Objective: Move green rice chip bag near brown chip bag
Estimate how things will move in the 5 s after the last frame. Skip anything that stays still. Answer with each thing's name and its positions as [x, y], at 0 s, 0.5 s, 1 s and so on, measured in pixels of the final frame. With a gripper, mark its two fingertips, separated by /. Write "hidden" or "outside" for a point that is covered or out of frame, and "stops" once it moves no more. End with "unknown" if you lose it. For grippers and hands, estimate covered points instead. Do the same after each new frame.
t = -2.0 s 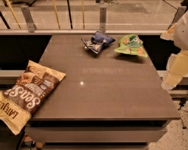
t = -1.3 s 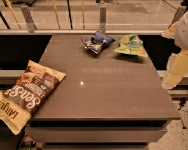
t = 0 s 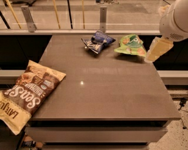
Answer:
robot gripper: [147, 61]/[159, 11] [141, 58]/[151, 14] [139, 59]/[147, 18] [137, 60]/[145, 23] [136, 61]/[142, 28] [133, 62]/[140, 31] [131, 61]/[138, 32] [129, 60]/[136, 33] [128, 59]/[135, 36] [129, 55]/[134, 41] [130, 51]/[132, 45]

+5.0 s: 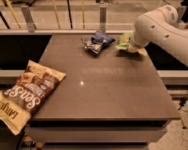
green rice chip bag: [131, 44] [133, 42] [135, 41] [137, 37] [139, 30] [137, 26] [136, 24] [135, 23] [133, 19] [134, 17] [130, 20]
robot gripper: [130, 51]/[132, 45] [132, 47]/[134, 41] [133, 43]/[136, 38] [136, 38]/[138, 33] [139, 30]/[140, 23] [137, 25]/[138, 18] [134, 23]/[135, 14] [134, 21]/[135, 13] [134, 18]/[133, 9] [139, 15]/[136, 5] [140, 19]/[136, 8]

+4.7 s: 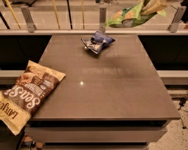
green rice chip bag: [134, 16] [129, 22] [123, 28] [115, 41] [110, 51] [104, 61] [100, 68] [94, 73] [88, 76] [81, 79] [78, 82]
robot gripper: [141, 14]/[137, 4] [140, 21]/[136, 10] [139, 28]/[134, 15] [132, 44]/[127, 32] [128, 53]/[121, 43] [123, 61]/[116, 52] [119, 67]/[111, 59] [114, 72]/[106, 64] [106, 75]/[99, 67] [98, 78]/[91, 71] [94, 81]/[87, 74]

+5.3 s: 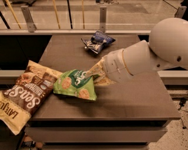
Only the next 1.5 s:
green rice chip bag: [76, 84] [76, 84] [75, 85] [79, 90]
robot gripper: [92, 83]/[85, 76] [91, 83]/[84, 77] [90, 84]/[84, 77] [98, 94]/[76, 65]

